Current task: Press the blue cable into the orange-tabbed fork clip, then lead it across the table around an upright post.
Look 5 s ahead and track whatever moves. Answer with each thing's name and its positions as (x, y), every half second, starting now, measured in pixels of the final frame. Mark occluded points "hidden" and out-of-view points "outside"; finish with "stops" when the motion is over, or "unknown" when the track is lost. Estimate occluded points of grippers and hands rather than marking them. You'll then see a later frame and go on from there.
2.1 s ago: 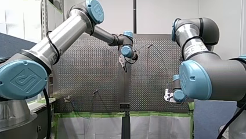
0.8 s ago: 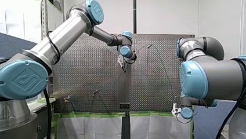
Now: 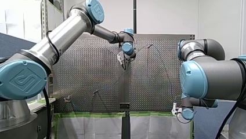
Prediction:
robot's left gripper: (133, 55) (134, 51) (140, 50) (142, 49) (146, 43) (150, 43) (148, 44) (144, 45) (144, 45) (143, 45) (139, 38)

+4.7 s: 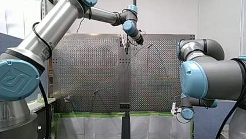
robot's left gripper: (141, 41) (137, 34) (133, 25) (130, 17) (124, 8) (124, 18) (123, 29) (121, 42) (117, 55) (112, 66) (107, 75)

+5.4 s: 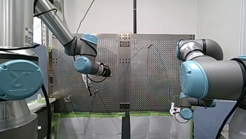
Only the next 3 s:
robot's left gripper: (109, 72) (106, 68) stops

